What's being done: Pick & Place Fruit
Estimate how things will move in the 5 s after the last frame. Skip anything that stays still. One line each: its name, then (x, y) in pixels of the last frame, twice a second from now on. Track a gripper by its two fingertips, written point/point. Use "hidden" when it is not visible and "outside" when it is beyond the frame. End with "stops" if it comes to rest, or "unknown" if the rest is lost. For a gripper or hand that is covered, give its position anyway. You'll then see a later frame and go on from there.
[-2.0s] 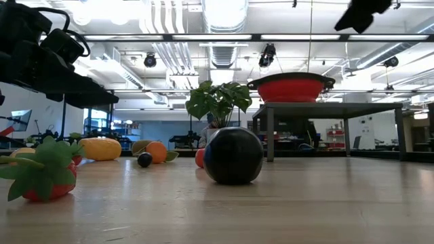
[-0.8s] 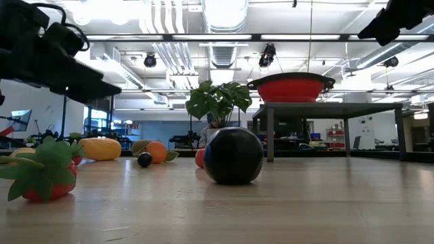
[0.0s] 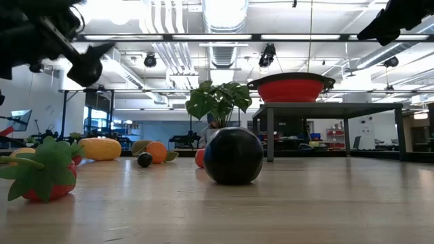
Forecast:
red strawberry with green leaves: (43, 174) (43, 174) (43, 174) (43, 174) (43, 174) (43, 174) (43, 174) (43, 174) (60, 176) (88, 180) (117, 184)
robot's left gripper: (119, 51)/(92, 9) (126, 45)/(98, 4) (82, 59)/(44, 11) (17, 82)/outside outside outside outside outside outside outside outside

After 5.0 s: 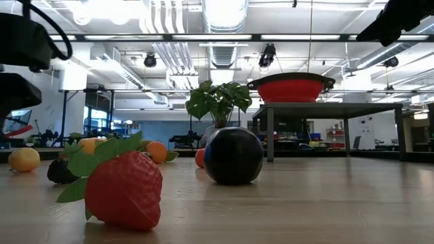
yellow-orange peach: (24, 160) (24, 160) (24, 160) (24, 160) (24, 160) (22, 160) (55, 128) (112, 76) (170, 23) (215, 1) hidden
robot's left gripper: outside (22, 155)/outside (30, 110)/(9, 110) (36, 133)/(18, 137) (35, 154)/(10, 160) (33, 157)/(14, 161) (31, 154)/(15, 157) (133, 64)/(129, 59) outside (225, 2)/outside outside
robot's right gripper: (357, 40)/(357, 40) (357, 40)/(357, 40) (357, 40)/(357, 40) (357, 40)/(357, 40) (357, 40)/(357, 40) (357, 40)/(357, 40) (357, 40)/(357, 40) (355, 37)/(355, 37) (326, 29)/(326, 29) (310, 11)/(306, 15) (291, 3)/(283, 12)

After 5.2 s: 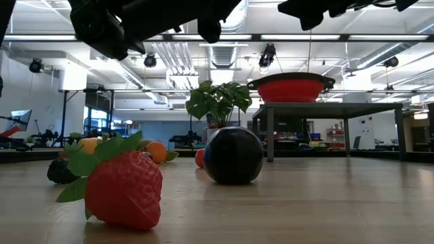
robot's left gripper: outside outside outside outside outside outside (271, 14)/outside (272, 20)/outside (272, 24)/(278, 1) stops
robot's right gripper: outside/(278, 8) outside outside outside outside outside (285, 5)/(285, 5) (292, 49)/(292, 49) (292, 80)/(292, 80) (295, 92)/(295, 92) (295, 91)/(295, 91)

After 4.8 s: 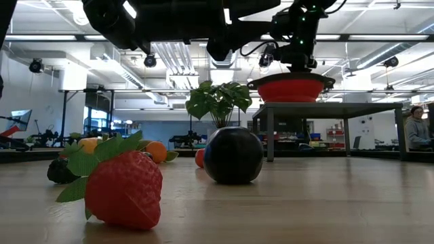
robot's left gripper: (272, 26)/(278, 3) (272, 32)/(278, 9) (270, 54)/(276, 36) (250, 82)/(249, 74) (168, 104)/(183, 102) (149, 119)/(168, 118) (135, 142)/(156, 144) (136, 153)/(158, 156) (138, 157)/(158, 160) (141, 158)/(151, 160) (169, 146)/(176, 147)
robot's right gripper: (295, 91)/(295, 91) (295, 86)/(296, 86) (299, 54)/(301, 55) (308, 21)/(308, 26) (310, 28)/(310, 32) stops

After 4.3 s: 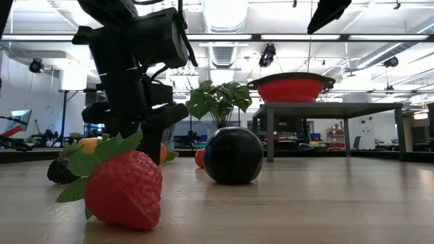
small dark round berry: hidden hidden hidden (258, 64) (273, 33) (281, 13) (282, 12) (283, 8) (283, 6) stops
robot's left gripper: (140, 158)/(154, 160) (144, 154)/(153, 156) (225, 113)/(231, 111) (262, 61)/(266, 59) (277, 31)/(281, 27) (286, 7)/(290, 4) (286, 7)/(291, 4) (287, 4)/(291, 1) (287, 2)/outside stops
robot's right gripper: (308, 31)/(308, 34) (309, 32)/(309, 34) (306, 32)/(304, 37) (304, 40)/(298, 47) (301, 12)/(290, 23) outside/(293, 5) outside/(291, 0) outside outside stops

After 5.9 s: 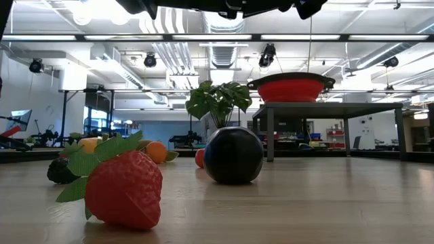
small dark round berry: (283, 5) (284, 12) (285, 19) (285, 25) (287, 73) hidden hidden hidden hidden hidden hidden
robot's left gripper: (288, 1)/outside (288, 1)/outside (281, 15)/(290, 11) (269, 49)/(279, 44) (268, 55)/(279, 50) (267, 58)/(278, 52) (267, 58)/(278, 52) (267, 58)/(278, 52) (264, 64)/(274, 60) (244, 94)/(249, 95) (212, 121)/(210, 126)
robot's right gripper: outside outside outside (291, 17)/(291, 17) (288, 64)/(288, 64) (283, 81)/(283, 81) (289, 88)/(289, 88) (289, 88)/(290, 88) (289, 64)/(292, 66) (298, 27)/(298, 31) (314, 26)/(312, 30)

